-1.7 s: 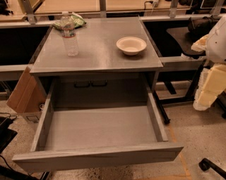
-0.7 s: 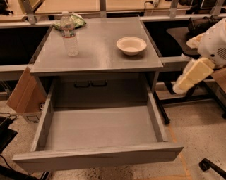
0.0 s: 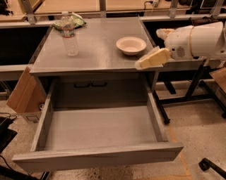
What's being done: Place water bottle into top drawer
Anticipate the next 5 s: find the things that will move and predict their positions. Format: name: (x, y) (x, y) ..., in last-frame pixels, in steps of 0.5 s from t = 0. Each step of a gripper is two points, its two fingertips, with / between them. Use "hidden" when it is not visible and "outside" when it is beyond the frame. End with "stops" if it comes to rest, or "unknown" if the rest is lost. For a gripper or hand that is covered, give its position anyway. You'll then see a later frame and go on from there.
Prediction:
clear plastic water bottle: (69, 35) (69, 35) (69, 35) (69, 35) (69, 35) (69, 35) (69, 35) (69, 35) (69, 35) (70, 33) (76, 28)
robot gripper: (137, 66)/(158, 32) (131, 62)/(153, 30) (125, 58)/(149, 27) (105, 47)/(131, 22) (89, 41)/(116, 19) (75, 38)/(103, 17) (66, 36)/(91, 19) (60, 35)/(81, 21) (59, 34)/(73, 25) (61, 31)/(70, 25) (67, 28)/(75, 21)

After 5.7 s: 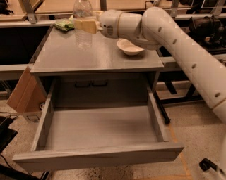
clear plastic water bottle: (83, 22) (89, 43) (94, 65) (97, 84) (93, 98) (93, 104) (92, 107) stops
robot gripper: (75, 22)/(82, 15) (80, 45)/(87, 35) (86, 67)/(93, 56) (89, 86)/(95, 74) (86, 100)/(91, 89) (86, 106)/(90, 94) (85, 108)/(89, 96) (84, 108)/(89, 97) (83, 110)/(88, 96) (84, 119)/(92, 92) (85, 120)/(94, 87)

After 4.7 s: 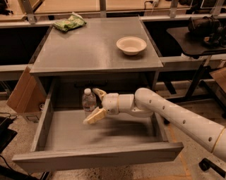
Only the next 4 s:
robot gripper: (84, 122)/(94, 90) (85, 119)/(94, 85) (89, 109)/(95, 76) (93, 88)/(96, 54) (96, 70)/(96, 36) (102, 69)/(100, 37) (107, 68)/(105, 37) (131, 65)/(132, 35) (155, 66)/(157, 33)

